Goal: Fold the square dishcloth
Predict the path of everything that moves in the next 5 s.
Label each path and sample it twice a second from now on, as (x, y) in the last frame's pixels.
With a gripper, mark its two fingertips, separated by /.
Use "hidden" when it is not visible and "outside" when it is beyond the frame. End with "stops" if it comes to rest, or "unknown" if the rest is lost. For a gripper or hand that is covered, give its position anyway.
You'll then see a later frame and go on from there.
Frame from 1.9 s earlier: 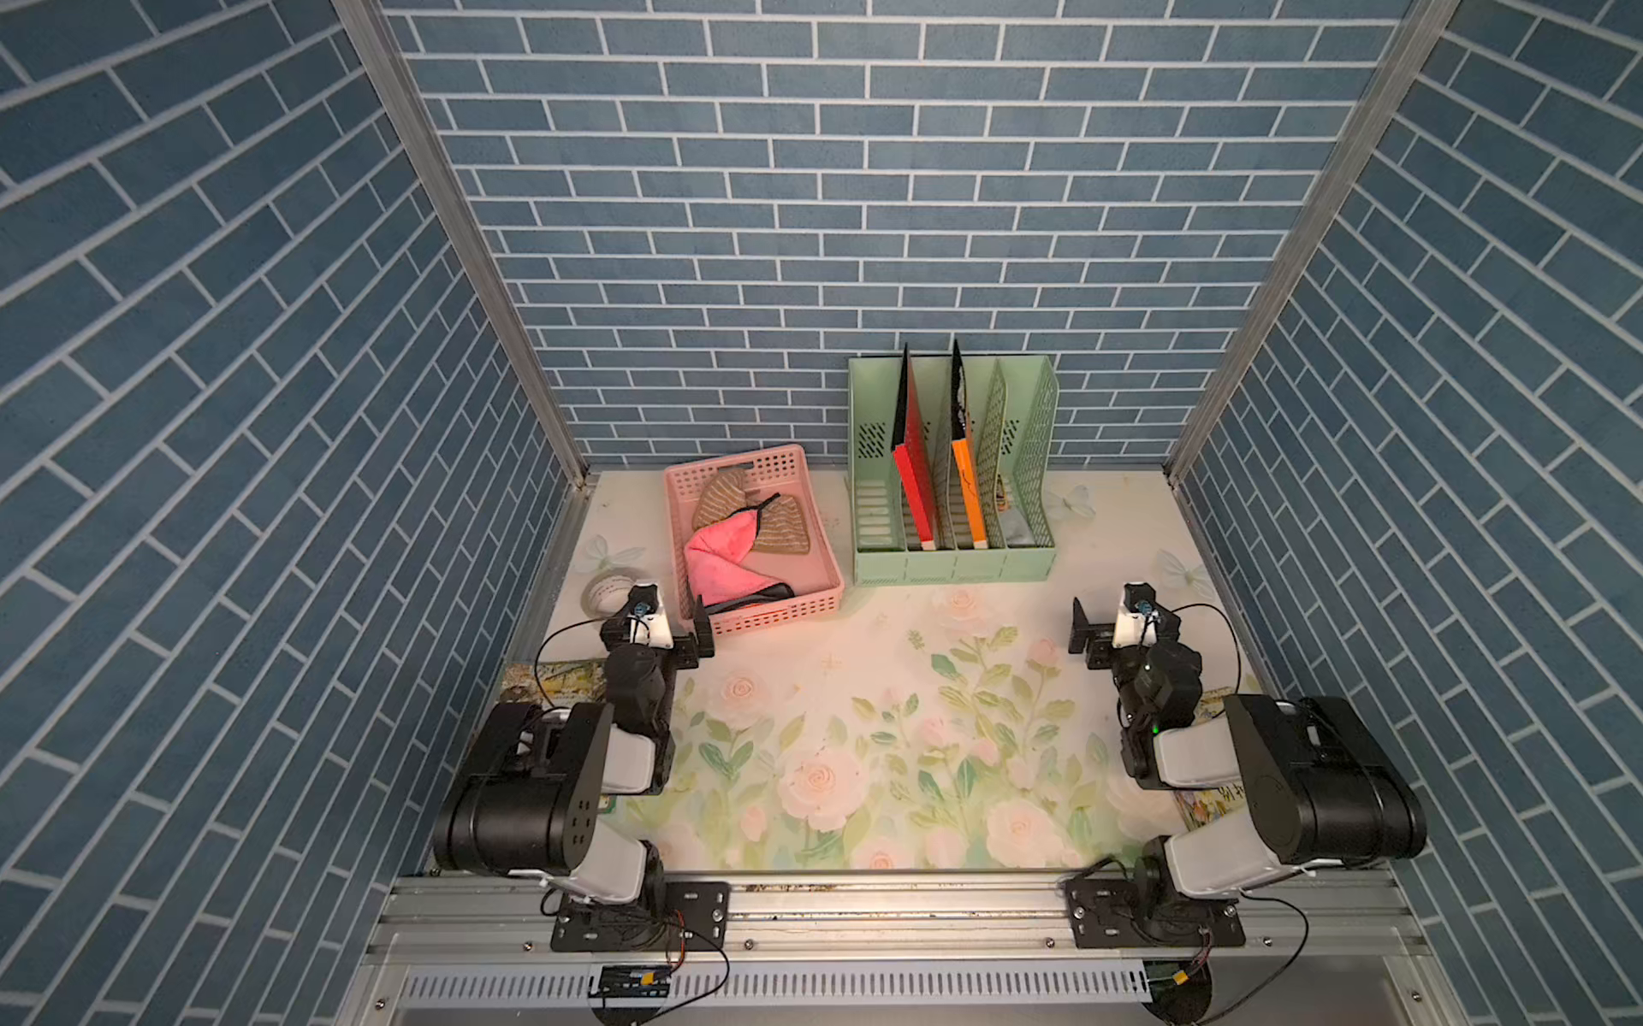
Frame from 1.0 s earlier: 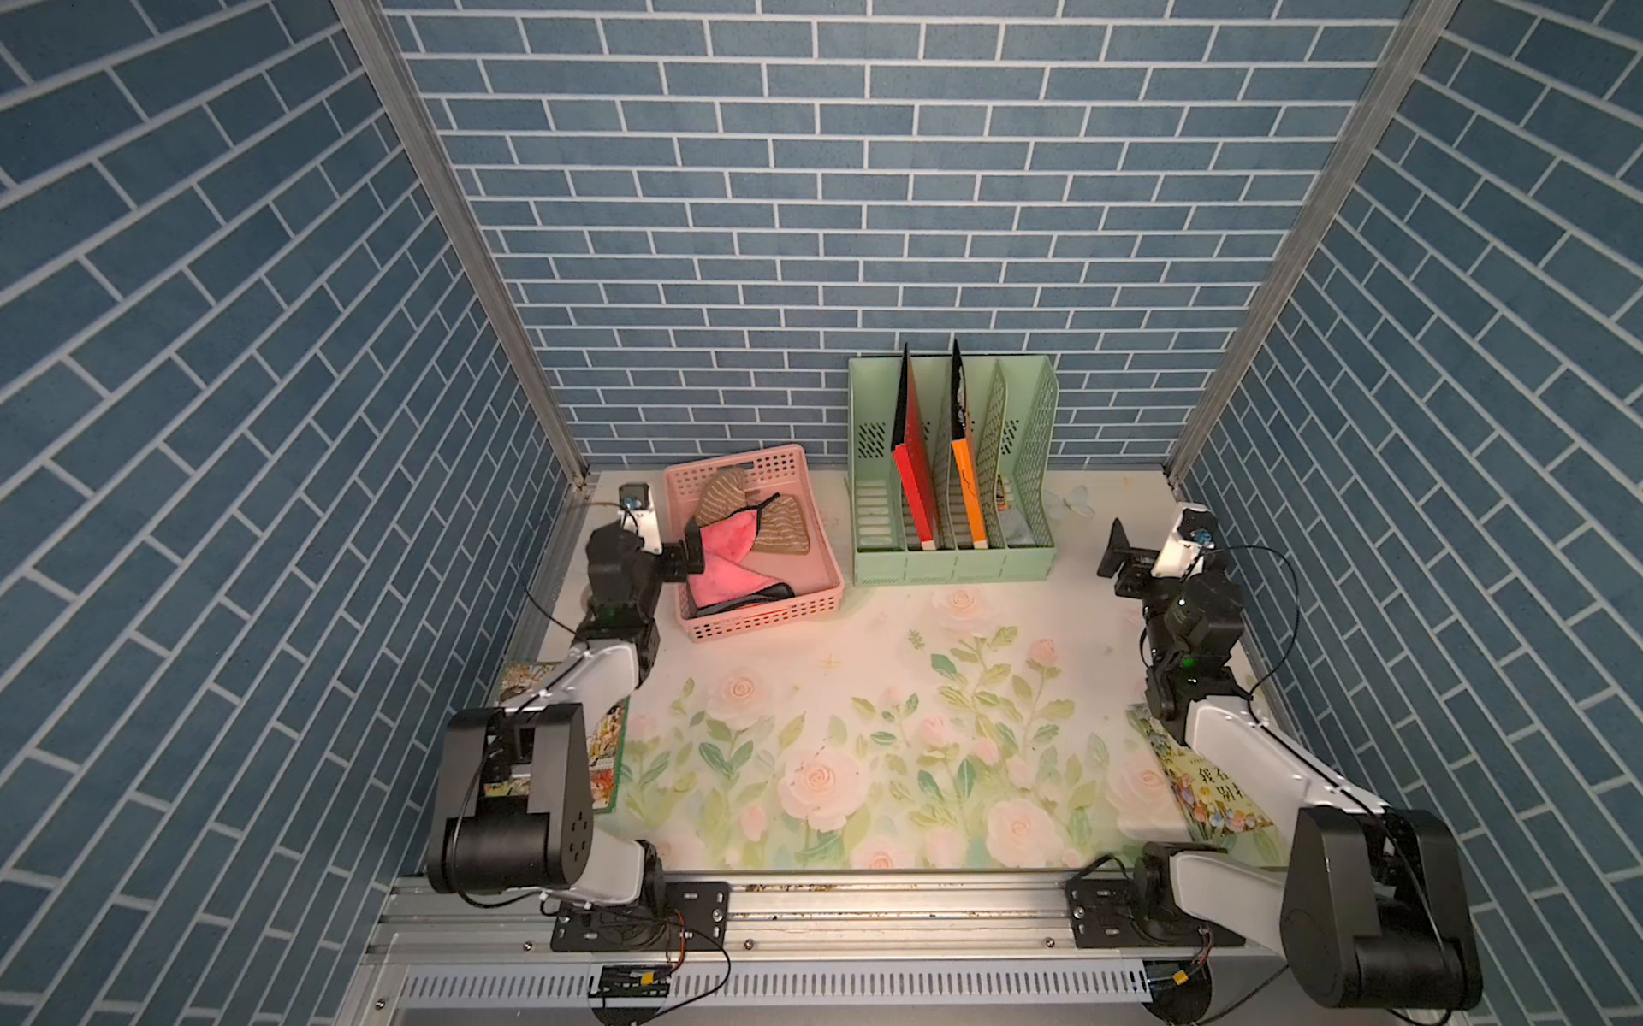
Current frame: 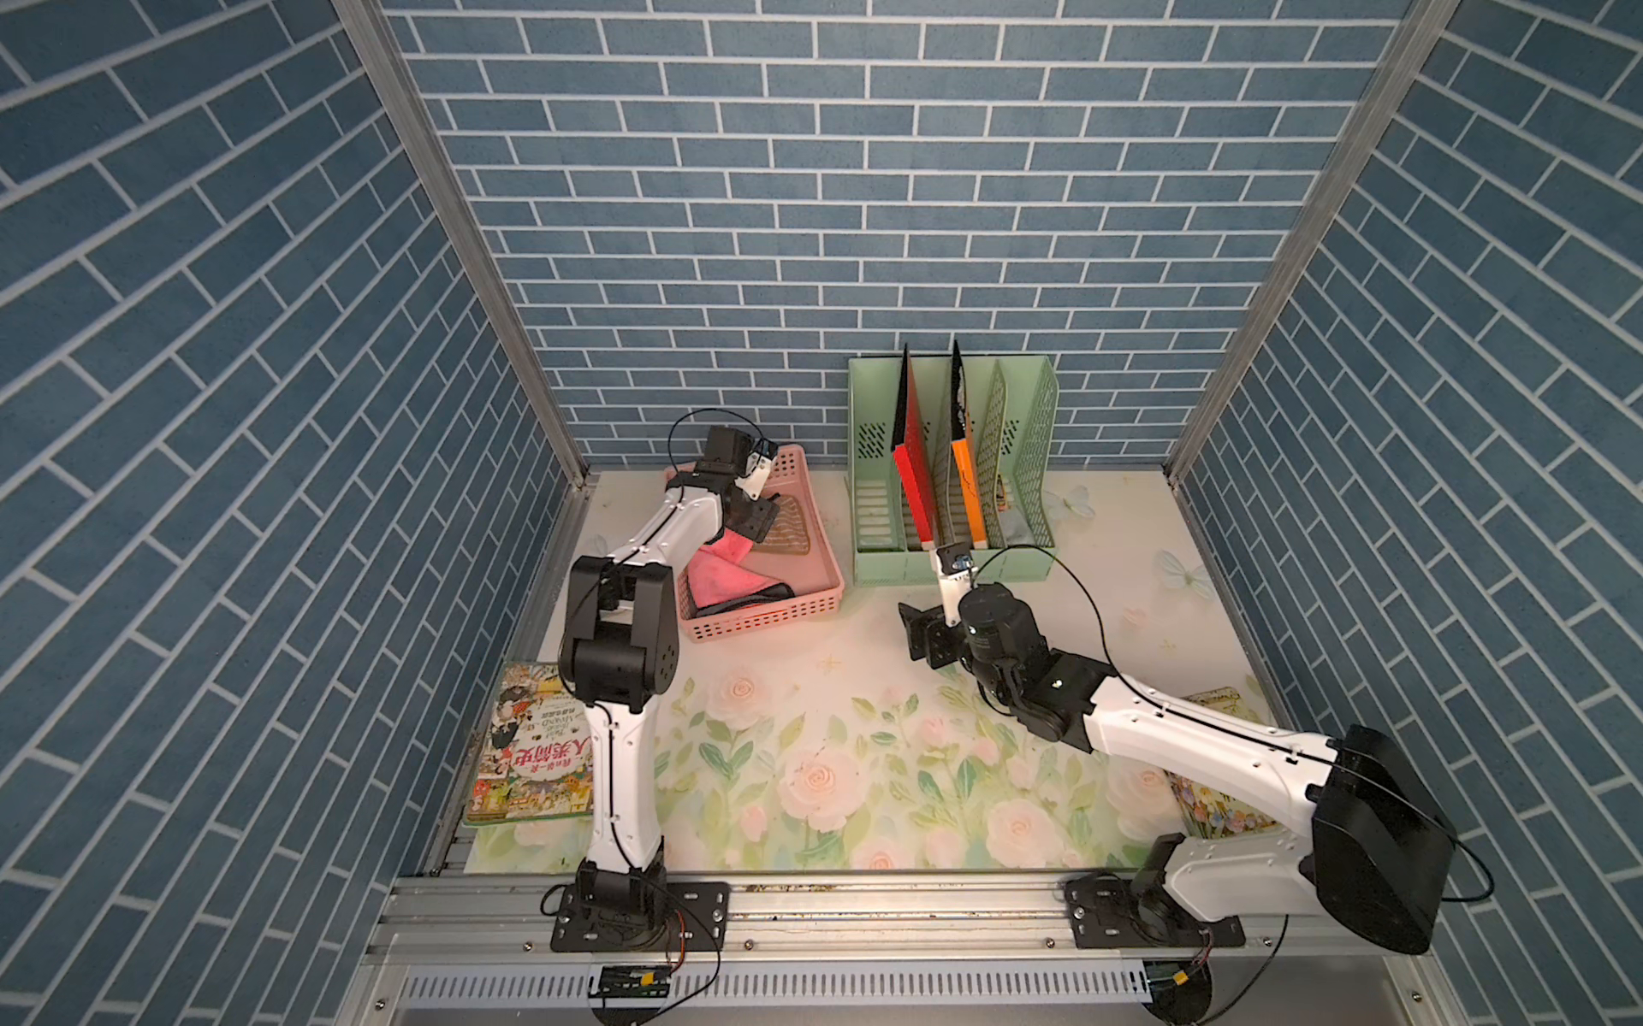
pink and gray dishcloth: (732, 562) (732, 562) (732, 562) (732, 562) (732, 562) (740, 548) (769, 535) (861, 645) (853, 725) (810, 730) (803, 734)
robot's left gripper: (730, 502)/(766, 520) (734, 528)/(755, 540) (738, 523)/(739, 524) (723, 511)/(746, 526) (723, 525)/(730, 530) (723, 491)/(725, 493) (747, 427)/(750, 430) (880, 532)/(881, 537) (824, 667)/(825, 671) (737, 687)/(740, 696) (693, 633)/(707, 675)
robot's right gripper: (902, 605)/(955, 586) (911, 605)/(961, 590) (923, 597)/(963, 586) (927, 601)/(964, 591) (928, 604)/(960, 595) (934, 600)/(965, 591) (929, 597)/(961, 587) (951, 574)/(995, 559) (945, 629)/(989, 609) (887, 682)/(923, 662) (863, 753)/(893, 733)

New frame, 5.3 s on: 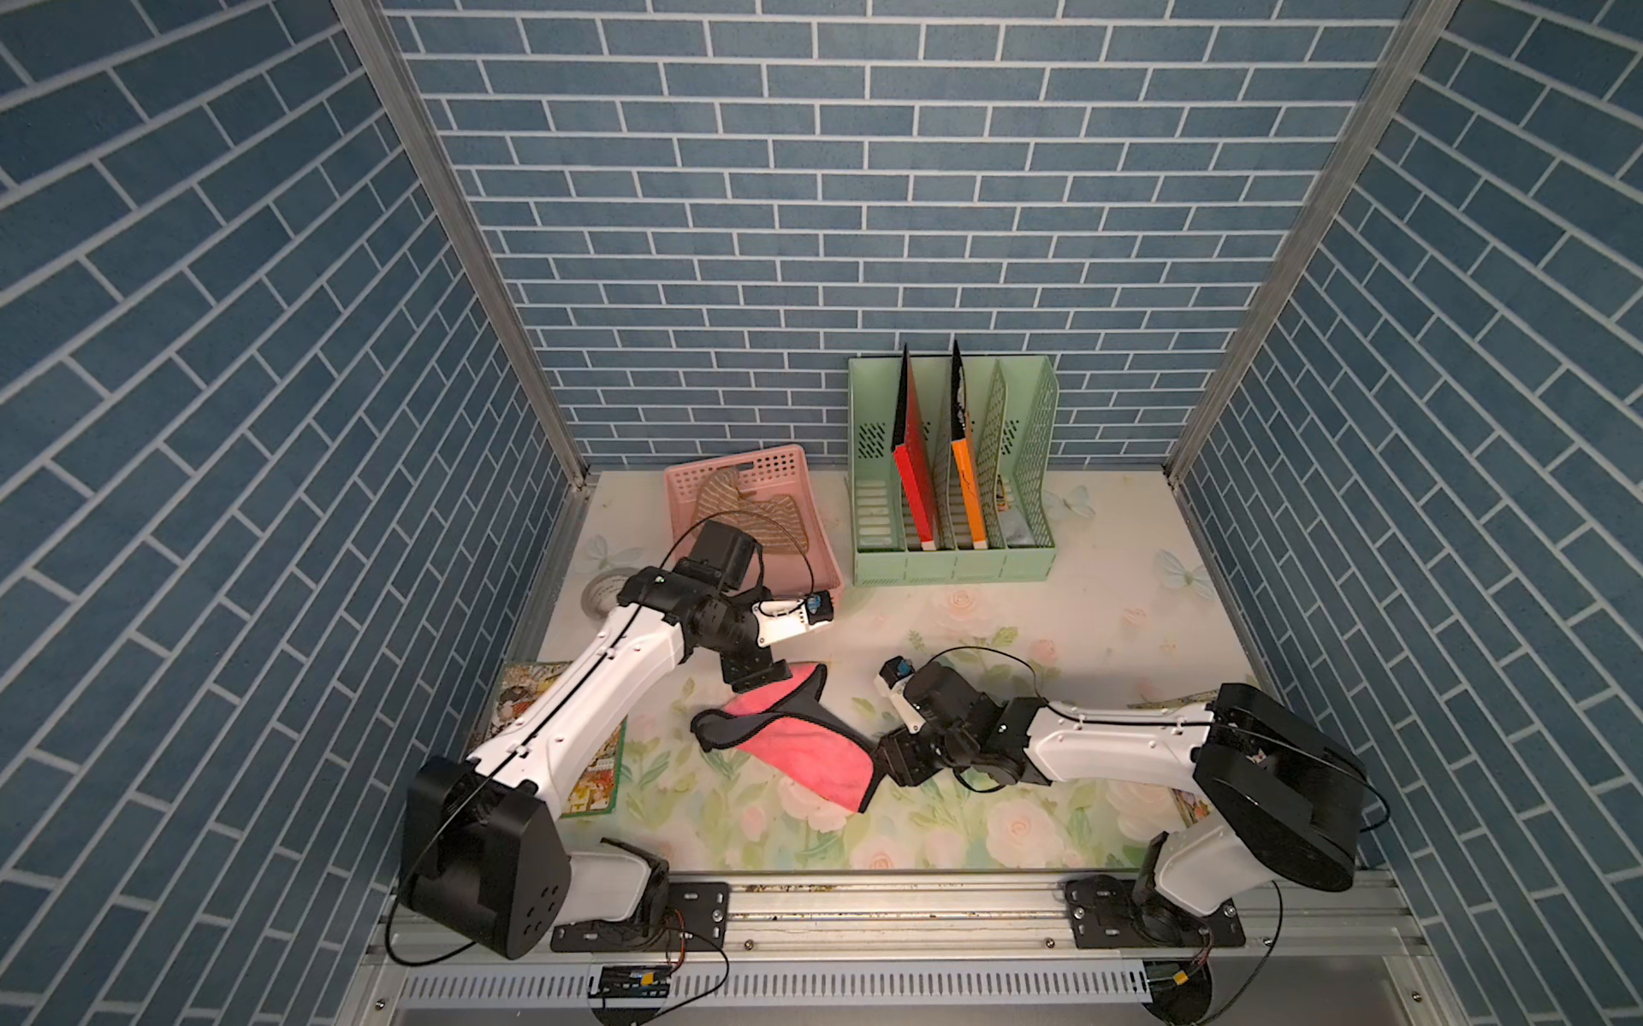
pink and gray dishcloth: (798, 736) (793, 738) (807, 703) (809, 691) (800, 708) (806, 705) (811, 703) (842, 730) (871, 767) (873, 753) (875, 749)
robot's left gripper: (777, 627)/(786, 676) (812, 654)/(822, 685) (816, 643)/(817, 646) (829, 617)/(831, 621) (821, 638)/(821, 643) (819, 637)/(819, 642) (816, 634)/(817, 640) (799, 658)/(800, 664) (807, 693)/(809, 699) (759, 600)/(783, 628) (795, 647)/(807, 679)
robot's right gripper: (873, 759)/(899, 743) (897, 755)/(922, 743) (902, 740)/(926, 728) (886, 729)/(916, 707) (892, 708)/(917, 670) (878, 765)/(883, 720) (885, 732)/(885, 731) (957, 703)/(958, 701) (966, 683)/(968, 681) (948, 662)/(977, 644) (946, 660)/(974, 648)

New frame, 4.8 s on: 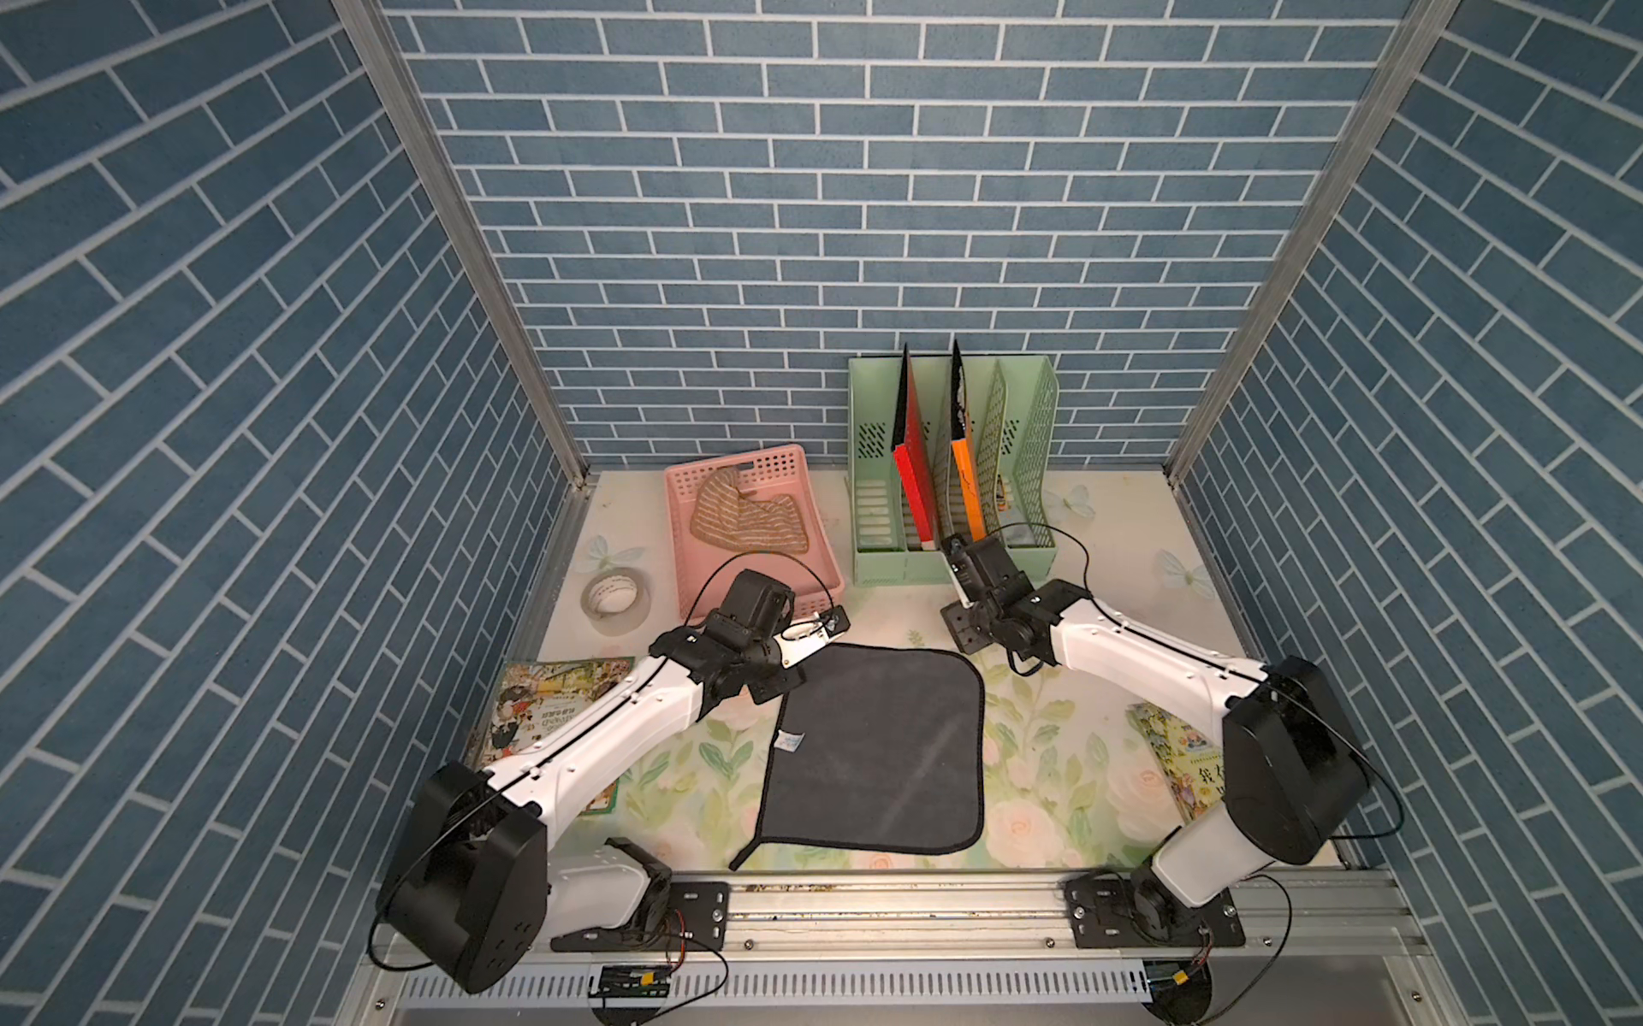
pink and gray dishcloth: (875, 749) (875, 749) (880, 731) (880, 729) (880, 728) (880, 726) (873, 726) (878, 723) (878, 720) (881, 707) (887, 687)
robot's left gripper: (784, 634)/(798, 668) (812, 651)/(820, 678) (801, 627)/(810, 655) (786, 752)/(783, 793) (780, 808)/(772, 846) (776, 813)/(772, 833) (779, 794)/(778, 797) (769, 815)/(757, 854) (759, 818)/(758, 821) (786, 730)/(785, 733) (785, 656)/(785, 659)
robot's right gripper: (954, 620)/(990, 601) (939, 745)/(960, 738) (956, 706)/(980, 704) (932, 799)/(964, 778) (945, 830)/(977, 808) (959, 806)/(961, 805) (959, 804)/(961, 802) (958, 799)/(960, 797) (957, 794)/(959, 792) (967, 771)/(969, 770) (969, 702)/(971, 701)

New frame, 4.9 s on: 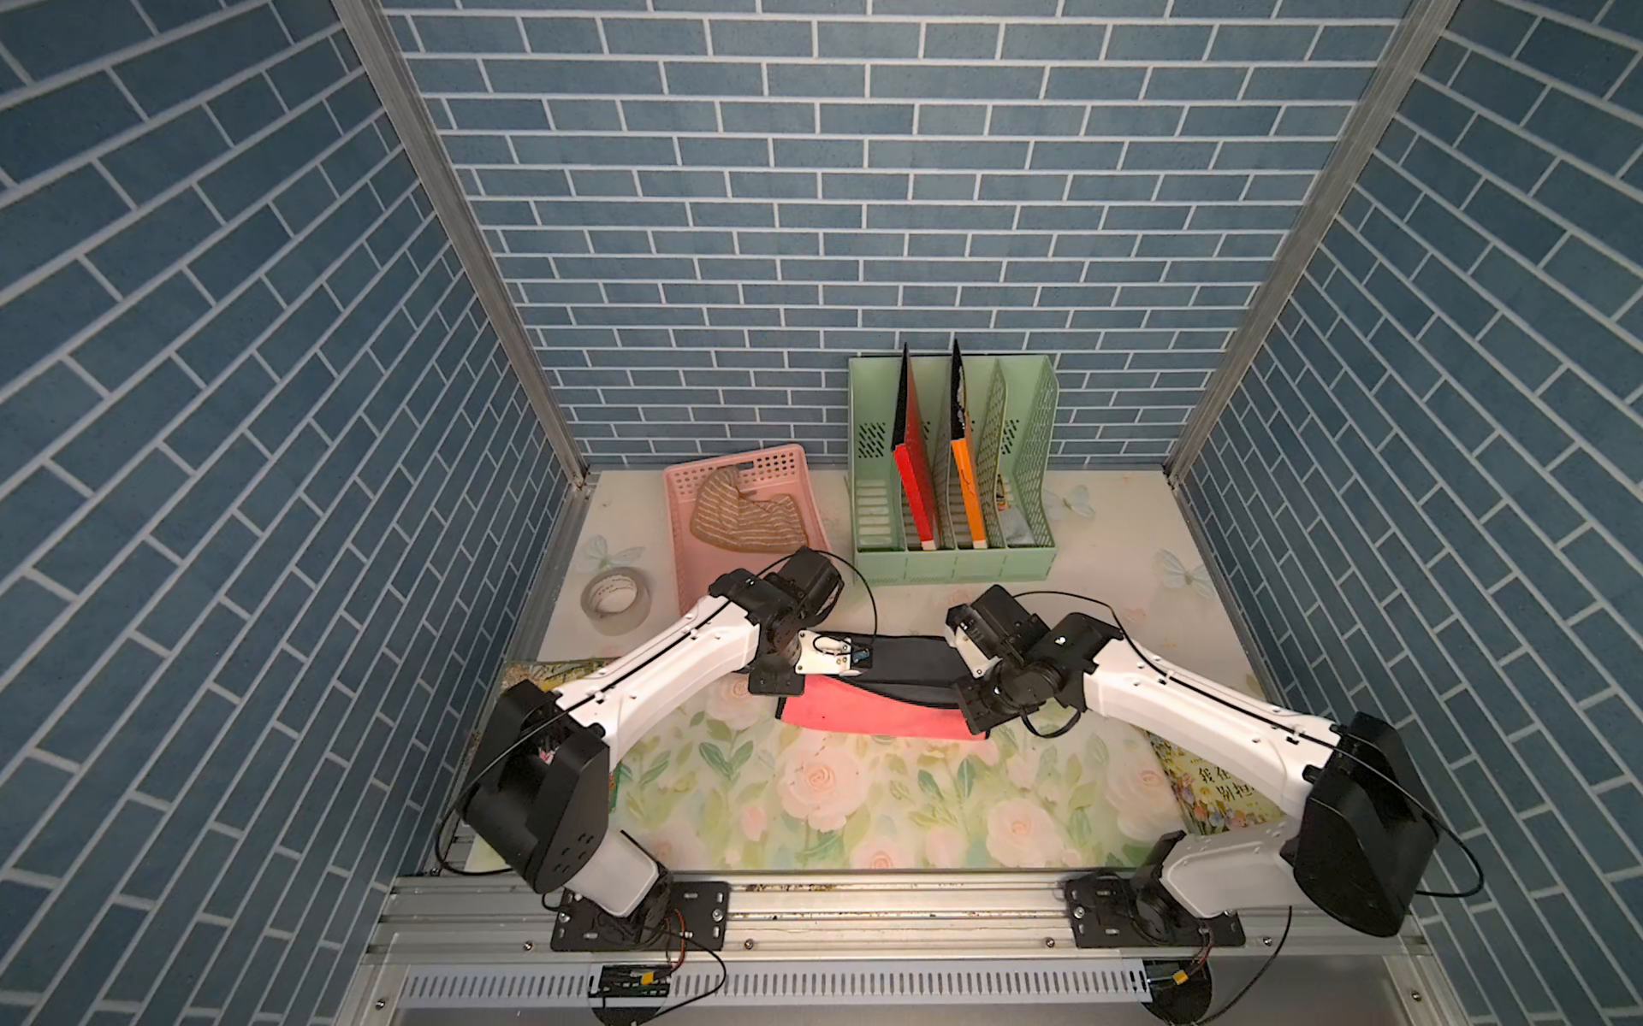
pink and gray dishcloth: (886, 687) (888, 687) (888, 687) (891, 677) (882, 682) (910, 705) (921, 735) (916, 742) (899, 724) stops
robot's left gripper: (785, 669)/(785, 672) (794, 643)/(794, 646) (779, 616)/(781, 645) (803, 677)/(804, 698) (793, 694)/(794, 716) (813, 675)/(813, 698) (842, 664)/(843, 688) (852, 656)/(854, 677) (859, 608)/(862, 633) (805, 646)/(811, 676) (778, 683)/(783, 711)
robot's right gripper: (968, 709)/(971, 708) (952, 679)/(988, 666) (949, 663)/(976, 655) (936, 664)/(951, 663) (918, 633)/(930, 633) (960, 678)/(965, 678) (975, 765)/(985, 764) (988, 773)/(997, 773) (939, 789)/(947, 788) (891, 771)/(906, 720) (939, 838)/(923, 784)

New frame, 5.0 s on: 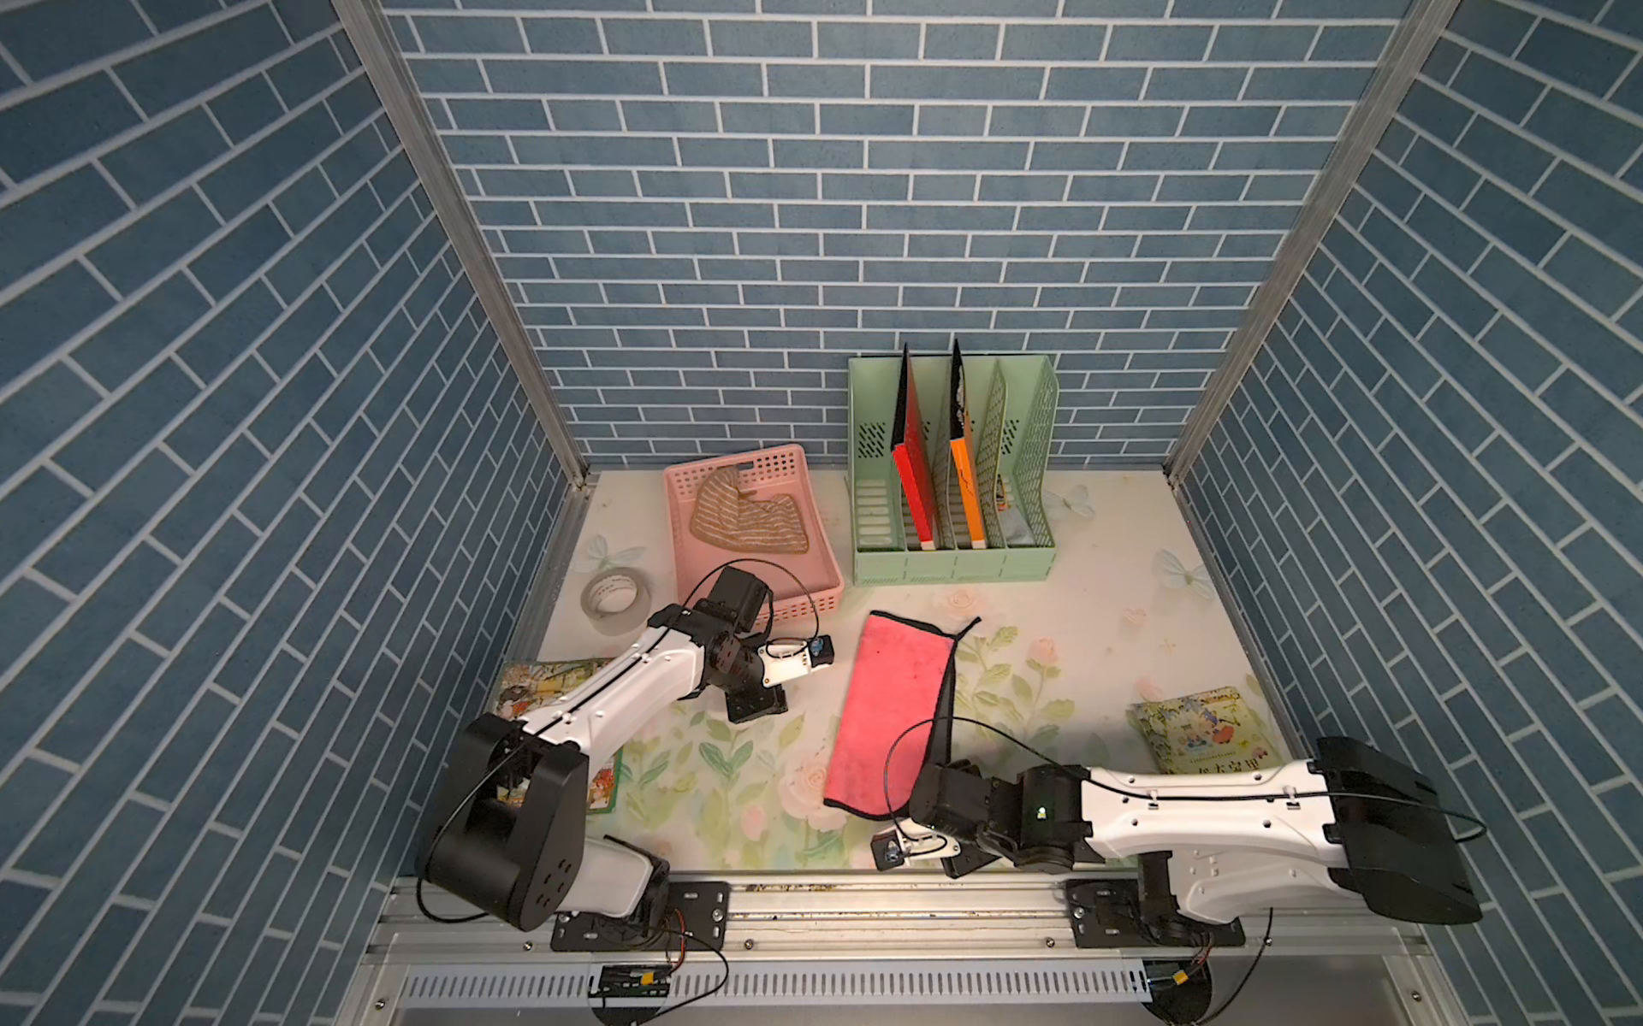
pink and gray dishcloth: (893, 716) (893, 716) (893, 713) (899, 688) (899, 678) stops
robot's left gripper: (778, 683)/(783, 711) (777, 688)/(781, 716) (783, 672)/(787, 702) (792, 671)/(796, 701) (833, 701)/(830, 739) (863, 674)/(865, 694) (865, 648)/(866, 652) (871, 621)/(875, 636) (859, 597)/(868, 620) (891, 635)/(900, 657) (866, 643)/(874, 664)
robot's right gripper: (939, 838)/(923, 784) (911, 821)/(903, 787) (898, 789)/(898, 786) (893, 739)/(894, 736) (911, 702)/(912, 699) (918, 692)/(920, 690) (922, 673)/(924, 671) (931, 665)/(933, 663) (920, 635)/(946, 623) (934, 666)/(946, 667) (924, 646)/(931, 649)

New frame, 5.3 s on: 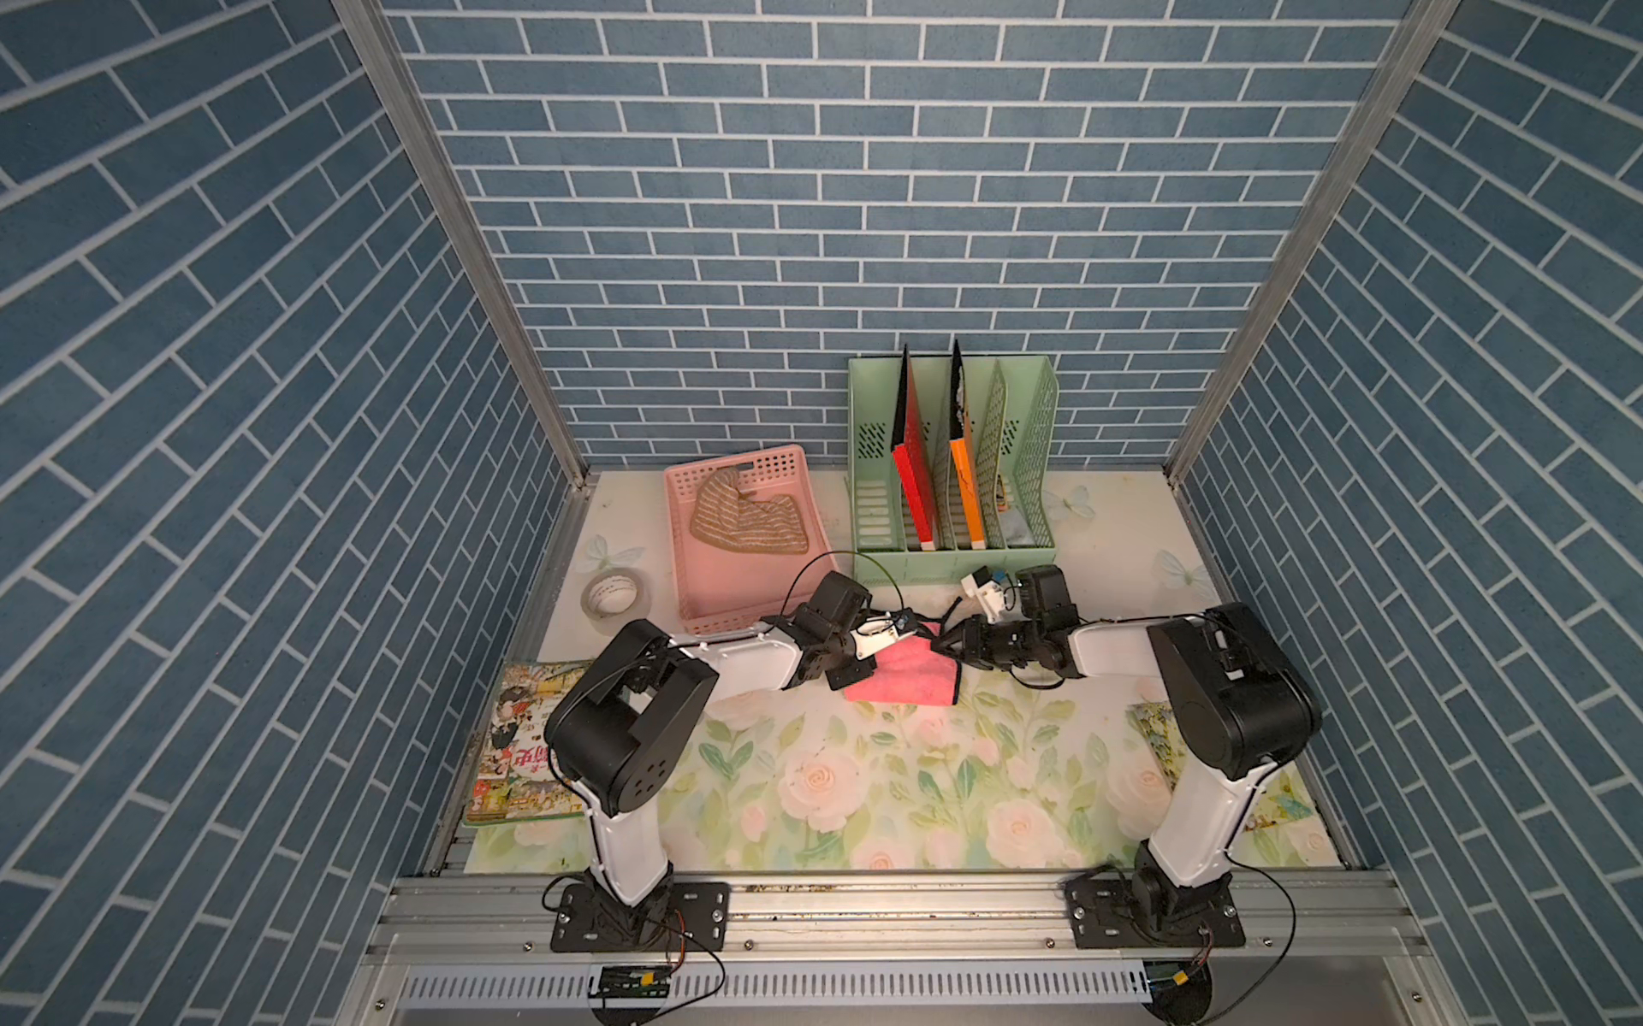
pink and gray dishcloth: (901, 662) (899, 661) (911, 657) (972, 661) (1034, 664) (1083, 667) stops
brown striped cloth: (747, 516) (747, 516) (747, 516) (747, 516) (747, 516) (748, 516) (750, 518) (751, 518) (750, 515) (744, 508) (773, 433)
robot's left gripper: (861, 637)/(869, 659) (816, 579)/(831, 600) (754, 571)/(772, 591) (712, 537)/(737, 556) (728, 504)/(760, 526) (733, 545)/(744, 553) (738, 477)/(740, 478) (716, 470)/(746, 492) (728, 519)/(743, 529) (733, 467)/(735, 469) (825, 452)/(827, 455)
robot's right gripper: (932, 644)/(938, 647) (895, 698)/(900, 700) (850, 650)/(857, 651) (920, 648)/(926, 651) (1032, 640)/(1043, 648) (1006, 566)/(1025, 570) (990, 576)/(1007, 577) stops

